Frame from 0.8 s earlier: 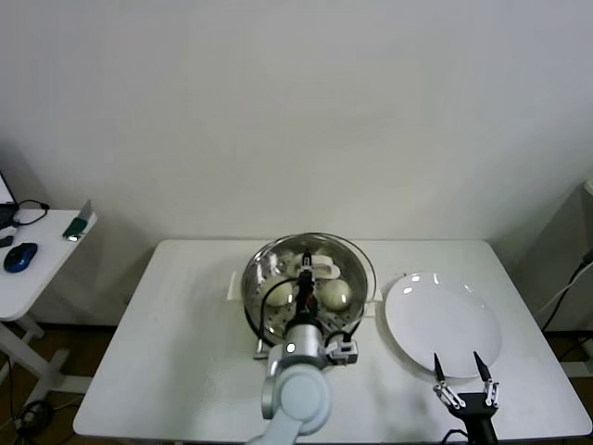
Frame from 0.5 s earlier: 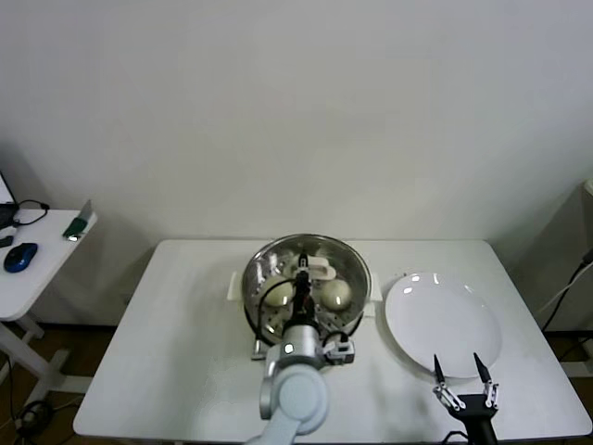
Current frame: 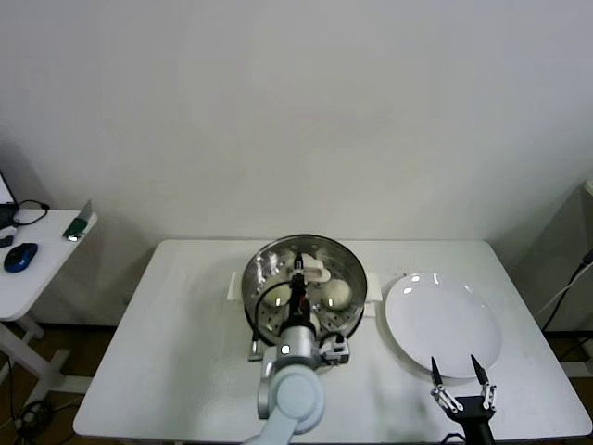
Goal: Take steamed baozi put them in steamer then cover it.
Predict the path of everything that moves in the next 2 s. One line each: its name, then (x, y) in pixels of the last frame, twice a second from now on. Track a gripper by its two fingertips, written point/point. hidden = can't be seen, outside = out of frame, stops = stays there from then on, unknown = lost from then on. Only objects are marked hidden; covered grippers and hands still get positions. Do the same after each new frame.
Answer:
robot's left gripper: (301, 251)/(301, 254) (301, 249)/(302, 257) (295, 243)/(301, 269) (263, 243)/(290, 269) (169, 275)/(213, 287)
robot's right gripper: (467, 357)/(427, 359) (466, 358)/(427, 360) (460, 358)/(422, 361) (470, 354)/(430, 354) (477, 351)/(437, 349)

